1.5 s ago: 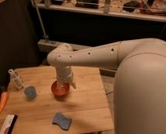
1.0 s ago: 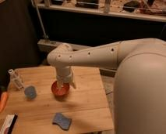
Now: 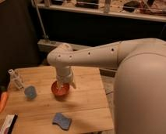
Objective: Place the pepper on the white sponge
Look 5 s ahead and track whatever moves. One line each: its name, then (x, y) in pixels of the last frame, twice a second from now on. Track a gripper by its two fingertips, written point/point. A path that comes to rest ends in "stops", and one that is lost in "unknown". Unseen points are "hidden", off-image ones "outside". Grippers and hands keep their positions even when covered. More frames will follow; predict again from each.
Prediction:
robot's right gripper: (59, 88)/(75, 86) (59, 88)/(75, 86) (54, 88)/(70, 86) (45, 90)/(62, 86) (36, 93)/(52, 86) (29, 95)/(46, 88) (21, 98)/(38, 90) (11, 100)/(29, 91) outside/(17, 95) outside/(18, 95) outside/(14, 94)

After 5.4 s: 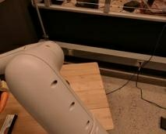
robot's right gripper: outside/(10, 90) outside/(6, 88) outside/(4, 86) outside/(3, 88) outside/(3, 92) outside/(4, 96) outside/(4, 96) outside/(7, 93) outside/(7, 94) outside/(9, 93) outside/(10, 92)

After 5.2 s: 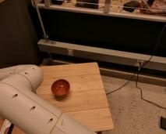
orange carrot: hidden hidden hidden hidden hidden hidden hidden (1, 111) (8, 110) (13, 115) (14, 117)
robot's right gripper: outside/(9, 93) outside/(8, 94) outside/(9, 94) outside/(10, 95) outside/(6, 96) outside/(5, 96) outside/(4, 95) outside/(5, 99) (6, 104)/(13, 102) (11, 108)/(18, 106) (11, 109)/(18, 107)

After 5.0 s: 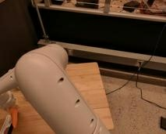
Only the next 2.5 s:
orange carrot: (14, 117) (14, 117) (14, 117) (17, 112) (19, 100) (22, 96)
robot's right gripper: (11, 109)/(18, 107) (11, 109)/(18, 107) (11, 109)/(18, 107) (12, 109)/(18, 106) (19, 91)/(25, 89) (20, 89)/(26, 88)

